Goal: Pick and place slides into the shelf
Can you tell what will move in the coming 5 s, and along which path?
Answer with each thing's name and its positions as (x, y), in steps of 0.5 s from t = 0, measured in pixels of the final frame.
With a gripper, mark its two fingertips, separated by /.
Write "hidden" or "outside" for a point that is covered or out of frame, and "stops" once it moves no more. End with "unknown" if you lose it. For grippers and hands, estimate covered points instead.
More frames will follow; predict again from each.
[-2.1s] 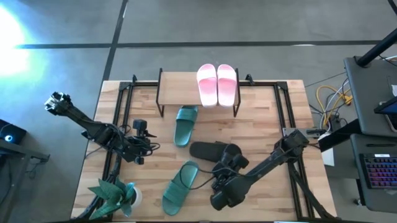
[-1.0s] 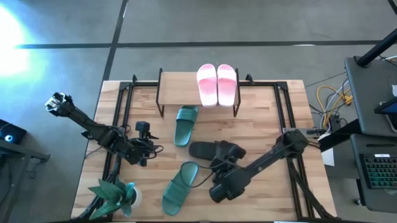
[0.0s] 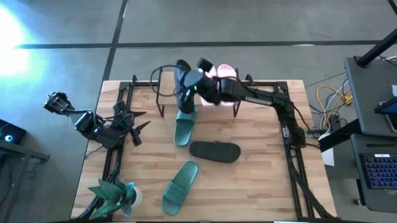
black slide sandal: (215, 152) (215, 152) (215, 152) (215, 152) (215, 152) (215, 152) (215, 152) (215, 151) (214, 149) (215, 148) (217, 140)
robot's left gripper: (146, 112)/(149, 119) (143, 104)/(148, 111) (143, 104)/(148, 110) (144, 105)/(148, 111) (140, 103)/(145, 109) (140, 103)/(144, 110) (141, 105)/(145, 112) stops
robot's right gripper: (186, 74)/(186, 73) (185, 72)/(186, 71) (189, 71)/(189, 71) (190, 79)/(191, 74) (195, 84)/(197, 77) (208, 130)/(211, 123) (203, 156)/(206, 149) (204, 163)/(207, 153) (204, 156)/(208, 147) (207, 156)/(208, 147) (207, 145)/(208, 138)

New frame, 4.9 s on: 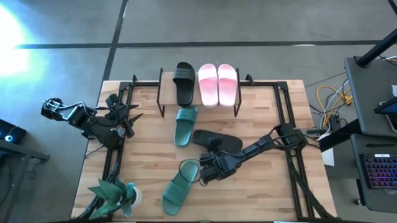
black slide sandal: (217, 142) (217, 133) (217, 124) (203, 141) (188, 159) (184, 165) (187, 162) (187, 162) (187, 160) (185, 152) (184, 149)
robot's left gripper: (141, 108)/(145, 115) (142, 109)/(145, 116) (142, 109)/(146, 116) (146, 126)/(149, 132) (146, 125)/(148, 130) (153, 132)/(155, 137) (163, 140)/(164, 146) (173, 140)/(173, 147) (175, 144)/(175, 151) (178, 150)/(177, 157) (167, 139)/(167, 146)
robot's right gripper: (208, 147)/(208, 139) (212, 136)/(213, 134) (206, 124)/(209, 123) (175, 118)/(178, 118) (176, 151)/(178, 150) (172, 156)/(176, 155) (183, 152)/(190, 149) (200, 178)/(208, 176) (186, 169)/(194, 168) (185, 141)/(193, 140) (184, 155)/(191, 153)

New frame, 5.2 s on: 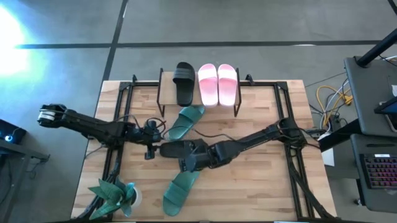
black slide sandal: (184, 149) (190, 149) (191, 151) (191, 151) (191, 151) (191, 151) (189, 150) (186, 148) (181, 148) (173, 151) (174, 151)
robot's left gripper: (165, 140)/(164, 146) (170, 151)/(170, 157) (175, 157)/(173, 163) (169, 155)/(168, 161) (170, 153)/(169, 159) (174, 155)/(172, 161) (174, 154)/(173, 160) (157, 118)/(157, 125) (149, 121)/(150, 127) (152, 131)/(152, 137) (156, 136)/(156, 142)
robot's right gripper: (185, 161)/(192, 159) (187, 162)/(194, 160) (196, 154)/(203, 149) (198, 162)/(203, 156) (196, 156)/(200, 149) (197, 153)/(199, 147) (191, 147)/(191, 147) (189, 127)/(189, 127) (177, 141)/(177, 141) (175, 147)/(175, 145) (171, 149)/(172, 140)

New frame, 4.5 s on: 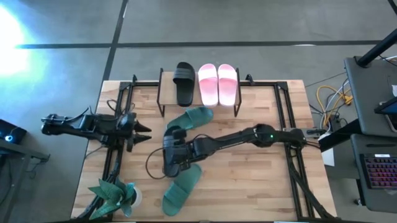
black slide sandal: (184, 84) (184, 84) (184, 84) (184, 84) (184, 84) (184, 84) (184, 84) (184, 84) (190, 85) (195, 85) (200, 86)
black slide sandal: (173, 151) (174, 151) (174, 151) (174, 151) (173, 147) (174, 147) (164, 121) (159, 87) (166, 86) (172, 86) (177, 86)
pink slide sandal: (208, 85) (208, 85) (208, 85) (208, 85) (208, 85) (208, 85) (208, 85) (208, 85) (213, 86) (217, 87) (220, 88)
pink slide sandal: (228, 85) (228, 85) (228, 85) (228, 85) (228, 85) (228, 85) (228, 85) (228, 85) (232, 86) (236, 87) (239, 88)
wooden shelf with black frame: (199, 90) (199, 90) (199, 90) (199, 90) (199, 90) (199, 90) (199, 90) (199, 90) (203, 91) (207, 92) (211, 92)
robot's left gripper: (152, 131)/(152, 137) (156, 136)/(156, 142) (162, 136)/(163, 143) (168, 147)/(170, 154) (167, 141)/(170, 146) (171, 139)/(171, 139) (158, 111)/(158, 111) (152, 76)/(152, 76) (164, 74)/(164, 74) (171, 76)/(171, 76) (174, 77)/(174, 77)
robot's right gripper: (175, 147)/(175, 145) (171, 149)/(172, 140) (190, 125)/(198, 118) (204, 121)/(213, 115) (205, 120)/(214, 113) (207, 118)/(216, 112) (217, 102)/(227, 96) (218, 97)/(228, 90) stops

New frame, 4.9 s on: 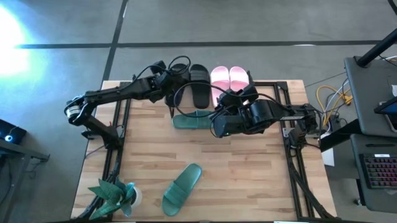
black slide sandal: (177, 85) (178, 87) (180, 88) (182, 88) (185, 87) (187, 84) stops
robot's left gripper: (173, 75)/(173, 75) (176, 79)/(176, 80) (176, 80)/(176, 80) (177, 79)/(177, 79) (182, 77)/(182, 77) (188, 81)/(188, 81) (186, 79)/(186, 79) (184, 76)/(184, 76) (183, 80)/(184, 81) (178, 78)/(182, 86) (173, 75)/(178, 83)
robot's right gripper: (219, 98)/(228, 91) (219, 101)/(228, 95) (257, 91)/(257, 91) (260, 94)/(260, 94) (258, 93)/(258, 93) stops

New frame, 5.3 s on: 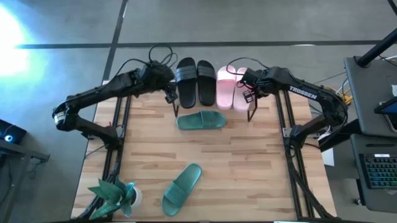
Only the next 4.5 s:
pink slide sandal: (243, 89) (243, 89) (244, 89) (246, 90) (246, 90) (246, 90) (246, 90) (246, 90) (247, 90) (251, 90)
robot's left gripper: (171, 74)/(176, 82) (173, 73)/(178, 80) (182, 72)/(187, 78) (188, 75)/(192, 81) (179, 63)/(184, 69) (173, 76)/(178, 82) (171, 87)/(175, 92) (175, 89)/(178, 95) (175, 89)/(178, 94) (176, 83)/(179, 89)
robot's right gripper: (260, 92)/(260, 92) (268, 87)/(268, 87) (258, 83)/(258, 83) (244, 82)/(244, 82) (223, 73)/(223, 73) (200, 71)/(200, 71) (188, 69)/(188, 69) (183, 75)/(183, 75) (194, 77)/(194, 77) (199, 76)/(199, 76)

